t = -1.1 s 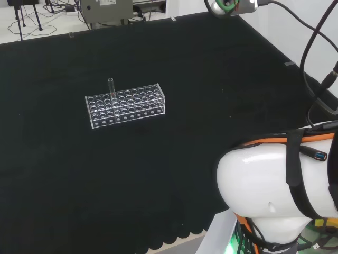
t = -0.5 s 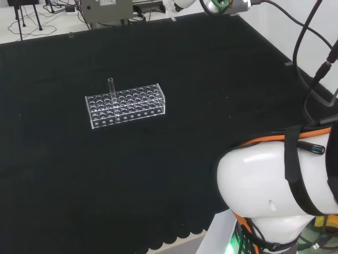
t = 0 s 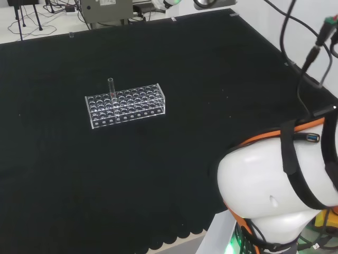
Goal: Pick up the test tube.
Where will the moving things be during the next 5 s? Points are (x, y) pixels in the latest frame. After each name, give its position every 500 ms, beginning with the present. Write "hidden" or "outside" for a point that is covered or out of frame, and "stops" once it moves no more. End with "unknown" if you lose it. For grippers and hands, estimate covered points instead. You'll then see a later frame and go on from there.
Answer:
robot's hand: outside outside (134, 9) (124, 22) (117, 39) (115, 55) (116, 67) (115, 77) (117, 80) (116, 83) (113, 83)

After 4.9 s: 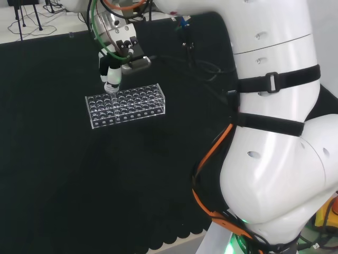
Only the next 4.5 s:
clear glass test tube: (114, 101) (114, 101) (114, 101) (115, 101) (115, 101) (113, 100) (111, 97) (110, 94) (109, 91) (109, 84)
robot's hand: (114, 83) (110, 84) (114, 83) (116, 83) (118, 84) (114, 81) (112, 78) (112, 76) (113, 73) (112, 64)

